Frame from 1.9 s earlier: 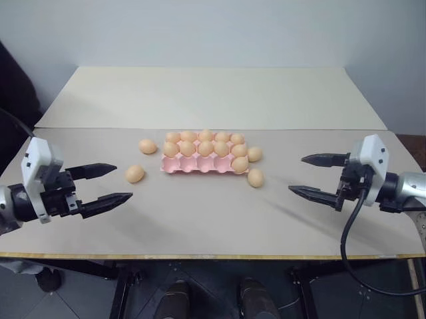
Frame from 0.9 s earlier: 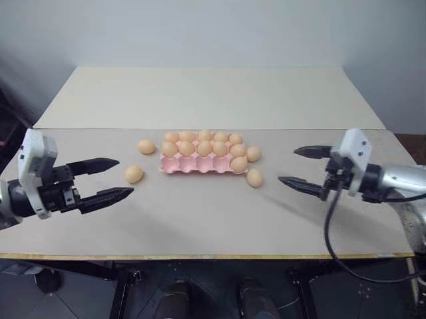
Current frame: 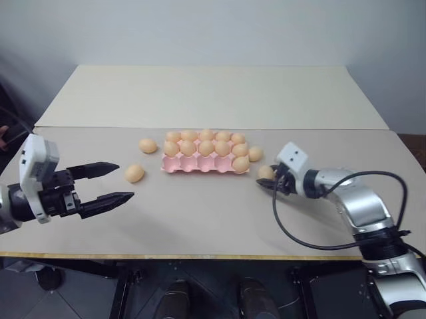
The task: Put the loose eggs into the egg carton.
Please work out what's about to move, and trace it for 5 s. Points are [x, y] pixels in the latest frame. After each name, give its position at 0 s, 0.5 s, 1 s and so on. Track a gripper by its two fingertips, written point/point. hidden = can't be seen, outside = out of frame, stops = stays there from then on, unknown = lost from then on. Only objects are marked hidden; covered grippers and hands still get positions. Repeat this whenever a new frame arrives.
brown egg: [267, 174] [223, 150] [220, 161] [220, 162] [219, 162] [216, 163] [215, 163] [214, 163] [213, 163] [212, 163] [216, 163]
brown egg: [254, 154] hidden [252, 153] [252, 153] [252, 153] [249, 152] [249, 153] [244, 154] [216, 158] [194, 163] [197, 163]
brown egg: [134, 174] [131, 174] [131, 174] [131, 174] [131, 174] [128, 175] stops
brown egg: [148, 146] [144, 146] [144, 146] [144, 146] [144, 146] [141, 147] [140, 148] [139, 148] [138, 148] [137, 148] [141, 147]
left gripper: [120, 167]/[134, 193] [122, 167]/[138, 194] [119, 167]/[135, 193] [114, 163]/[130, 189] [109, 160]/[124, 184] [112, 161]/[127, 186] [111, 161]/[127, 187] [112, 162]/[128, 188] [113, 162]/[129, 188] [114, 163]/[130, 189] [103, 167]/[120, 191]
right gripper: [268, 167]/[256, 181] [226, 142]/[213, 158] [232, 128]/[216, 150] [255, 138]/[240, 161] [277, 148]/[264, 173] [256, 147]/[246, 162] [253, 147]/[243, 160] [249, 148]/[239, 161] [221, 151]/[211, 165] [202, 146]/[190, 161] [271, 140]/[258, 167]

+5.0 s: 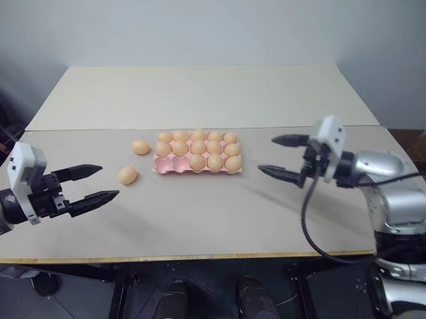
brown egg: [128, 175] [127, 175] [126, 174] [123, 162] [165, 151] [179, 160] [181, 162] stops
left gripper: [103, 167]/[120, 191] [105, 165]/[124, 186] [113, 168]/[132, 178] [116, 159]/[135, 163] [159, 146]/[177, 154] [161, 134]/[181, 149] [116, 151]/[136, 168] [102, 155]/[123, 170] [121, 146]/[142, 152] [134, 143]/[157, 146] [134, 145]/[155, 147]
right gripper: [271, 140]/[258, 167] [281, 148]/[268, 174] [280, 145]/[267, 171] [282, 143]/[267, 169] [283, 142]/[266, 168] [286, 143]/[268, 168] [288, 146]/[272, 171] [289, 146]/[273, 171] [288, 142]/[271, 168] [288, 141]/[271, 167] [290, 138]/[272, 165]

